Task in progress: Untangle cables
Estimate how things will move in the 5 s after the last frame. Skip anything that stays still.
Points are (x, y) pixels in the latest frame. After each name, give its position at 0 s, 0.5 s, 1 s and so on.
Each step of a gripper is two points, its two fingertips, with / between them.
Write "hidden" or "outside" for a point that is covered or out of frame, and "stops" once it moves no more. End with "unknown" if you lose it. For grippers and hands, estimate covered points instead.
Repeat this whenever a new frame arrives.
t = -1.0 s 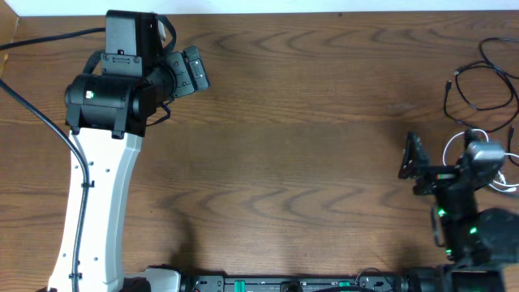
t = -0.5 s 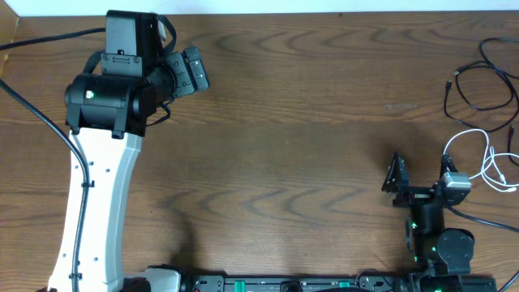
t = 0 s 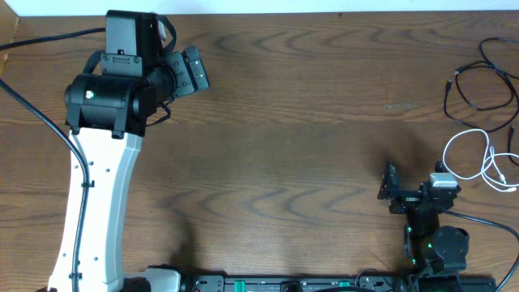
robot's left gripper: (151, 70)/(198, 57) (151, 70)/(198, 57) (151, 70)/(198, 57) (141, 82)/(189, 70) (126, 106)/(171, 95) (142, 145)/(186, 144) (144, 161)/(187, 161) (139, 164)/(183, 163) stops

